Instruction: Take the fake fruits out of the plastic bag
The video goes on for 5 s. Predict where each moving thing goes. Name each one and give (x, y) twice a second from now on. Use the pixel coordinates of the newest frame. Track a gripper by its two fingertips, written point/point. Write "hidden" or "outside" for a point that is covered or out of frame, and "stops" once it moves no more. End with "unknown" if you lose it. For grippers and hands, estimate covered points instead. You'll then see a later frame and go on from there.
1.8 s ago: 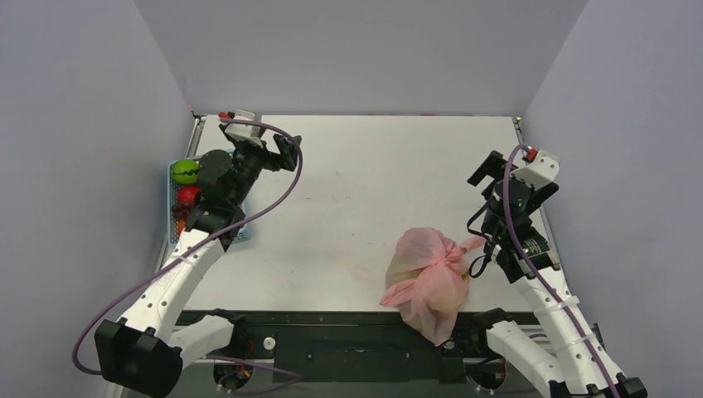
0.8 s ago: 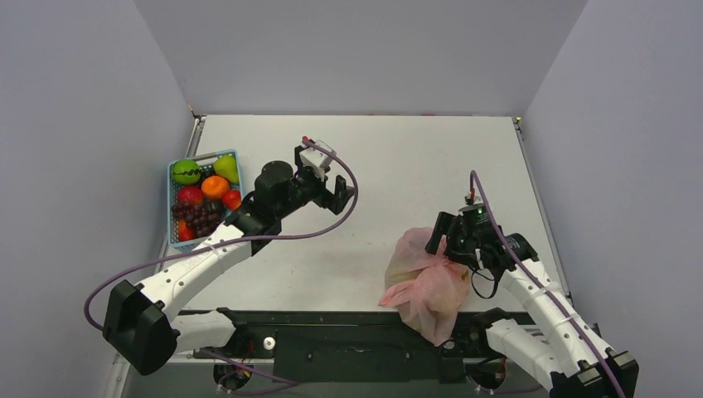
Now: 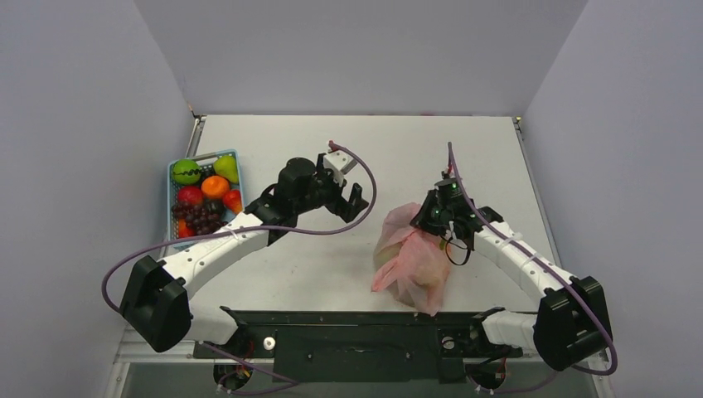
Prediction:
pink plastic bag: (413, 258) (402, 231) (399, 229) (394, 232) (390, 232) (389, 224) (389, 218) (387, 218) (389, 218) (400, 214) (402, 214)
robot's left gripper: (347, 183)/(369, 204) (358, 197)/(376, 216) (364, 202)/(380, 218) (366, 208)/(380, 220) (372, 211)/(373, 212) (333, 181)/(335, 182) (342, 184)/(344, 185) (348, 185)/(349, 186) (348, 186)/(350, 187) (345, 185)/(347, 185) (344, 182)/(350, 185)
robot's right gripper: (412, 223)/(416, 225) (396, 204)/(415, 206) (400, 219)/(414, 218) (397, 221)/(399, 221) (391, 225)/(393, 225) (431, 215)/(433, 215) (436, 219)/(445, 221) (399, 205)/(421, 202) (395, 209)/(412, 205) (438, 198)/(441, 198) (455, 206)/(457, 207)

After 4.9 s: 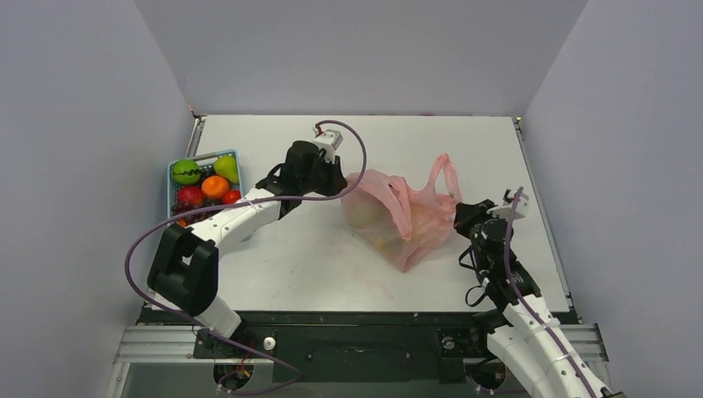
pink plastic bag: (402, 214) (400, 214) (400, 213) (399, 212) (398, 210) (397, 215) (397, 215) (398, 213) (398, 213) (388, 210) (384, 211)
robot's left gripper: (343, 183)/(347, 184) (347, 178)/(362, 191) (381, 210)/(385, 234) (401, 208)/(400, 214) (409, 211)/(410, 213) (389, 174)/(391, 176) (392, 198)/(400, 213) (405, 203)/(406, 229) (409, 206)/(407, 219) (393, 168)/(395, 170) (350, 148)/(350, 146)
robot's right gripper: (458, 204)/(460, 205) (451, 208)/(453, 209) (450, 208)/(452, 209) (447, 209)/(449, 210) (448, 205)/(450, 206) (443, 208)/(445, 208) (442, 209)/(444, 210) (446, 209)/(448, 209) (445, 209)/(447, 209) (443, 209)/(445, 210) (422, 220)/(424, 220)

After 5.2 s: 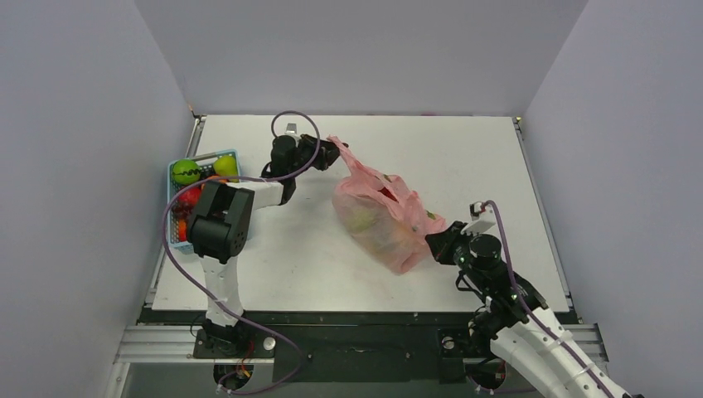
pink plastic bag: (384, 212) (384, 213) (385, 214) (380, 213) (374, 213) (375, 218) (371, 220) (373, 218) (375, 218) (378, 219) (380, 224)
bunch of red fake berries: (387, 198) (387, 198) (387, 198) hidden (380, 203) (375, 209) stops
robot's left gripper: (347, 147)/(347, 145) (350, 154)/(350, 153) (356, 160)/(356, 159) (356, 160)/(356, 159) (356, 135)/(357, 134) (358, 147)/(361, 145) (302, 173)/(318, 165) (334, 238)/(348, 233) (360, 223)/(371, 217) (374, 218)/(376, 217) (371, 221)/(372, 220)
robot's right gripper: (426, 236)/(428, 237) (434, 226)/(458, 233) (391, 203)/(425, 200) (375, 206)/(385, 200) (394, 236)/(396, 234) (379, 289)/(380, 287) (378, 288)/(380, 287) (378, 290)/(379, 288) (374, 289)/(376, 287) (372, 289)/(387, 279) (396, 216)/(426, 211)

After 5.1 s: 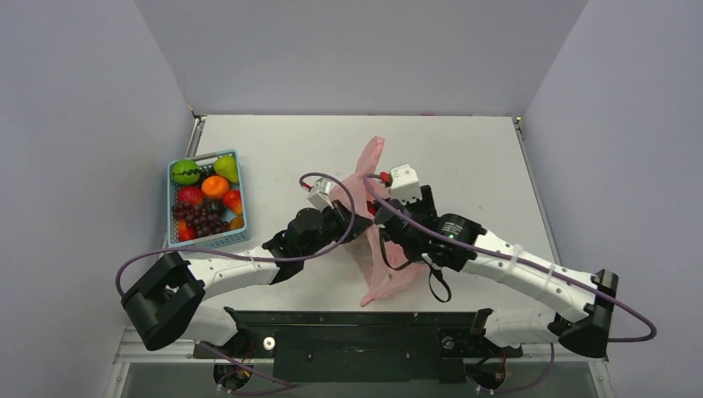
pink plastic bag: (380, 225) (378, 222) (376, 209) (383, 199) (393, 206) (393, 208) (393, 208) (393, 208) (394, 210) (392, 218) (387, 220)
bunch of red fake berries: (377, 211) hidden (377, 200) (382, 187) (385, 189) (387, 191) (387, 191) (387, 191) (388, 192) (388, 196) (386, 200)
green fake fruit: hidden hidden hidden hidden (357, 207) (364, 206) (368, 204) hidden (368, 204) (369, 207) (371, 211)
yellow fake fruit: hidden hidden hidden (392, 200) hidden (417, 206) (417, 206) (417, 206) (416, 206) (414, 207) hidden
robot's left gripper: (371, 221)/(372, 221) (366, 223)/(368, 223) (352, 204)/(353, 204) (333, 172)/(333, 171) (345, 212)/(345, 211) (345, 218)/(348, 215) (333, 179)/(347, 188) (378, 189)/(383, 210) (389, 189)/(389, 191) (363, 143)/(365, 145) (352, 155)/(353, 155)
robot's right gripper: (392, 218)/(418, 210) (387, 223)/(396, 219) (424, 174)/(426, 174) (440, 134)/(439, 136) (447, 175)/(448, 177) (444, 174)/(474, 185) (429, 201)/(455, 220) (421, 224)/(444, 247) (426, 242)/(427, 244) (412, 260)/(414, 261) (399, 288)/(401, 288)

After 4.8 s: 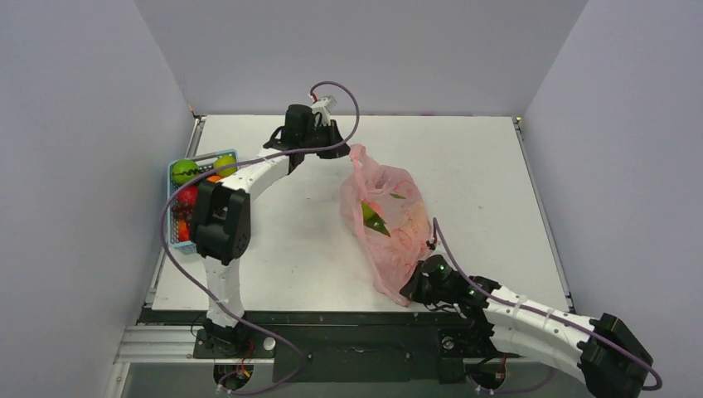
pink plastic bag: (387, 222) (388, 217) (388, 218) (386, 218) (386, 216) (388, 206) (391, 199) stops
robot's left gripper: (351, 152)/(353, 152) (342, 149)/(351, 148) (325, 191)/(336, 190) (334, 228)/(345, 227) (355, 232)/(367, 229) (370, 235)/(372, 235) (365, 228)/(372, 226) (354, 226)/(364, 225) (313, 226)/(327, 226) (282, 229)/(302, 229) (286, 229)/(309, 230)
robot's right gripper: (401, 292)/(403, 292) (396, 267)/(414, 268) (404, 234)/(434, 231) (389, 225)/(404, 222) (379, 207)/(393, 206) (384, 149)/(400, 150) (382, 164)/(407, 162) (381, 197)/(402, 194) (380, 189)/(395, 184) (377, 176)/(391, 169) (378, 177)/(386, 172)

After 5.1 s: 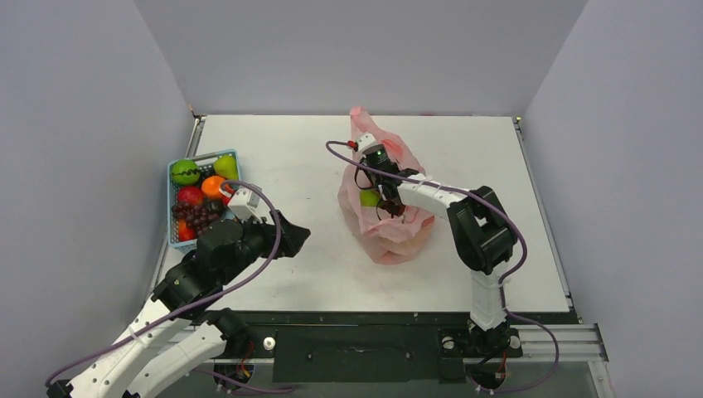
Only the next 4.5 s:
bunch of red fake berries: (387, 190) (387, 192) (385, 198) (384, 202) (386, 204) (386, 204) (386, 204) (391, 193) (384, 213) (390, 211)
green fake fruit: (371, 199) (371, 206) (372, 204) hidden hidden hidden (377, 220) hidden (369, 215) (367, 207)
robot's left gripper: (287, 229)/(309, 230) (290, 228)/(312, 229) (307, 224)/(328, 225) (323, 223)/(342, 224) (317, 222)/(335, 222) (313, 219)/(332, 218) (319, 202)/(331, 198) (336, 198)/(348, 197) (345, 157)/(365, 161) (341, 145)/(359, 145)
robot's right gripper: (381, 175)/(384, 173) (384, 168)/(387, 166) (378, 172)/(380, 171) (376, 192)/(385, 189) (377, 195)/(385, 192) (379, 186)/(381, 185) (374, 184)/(376, 183) (374, 163)/(376, 162) (373, 193)/(376, 191) (379, 189)/(381, 188)

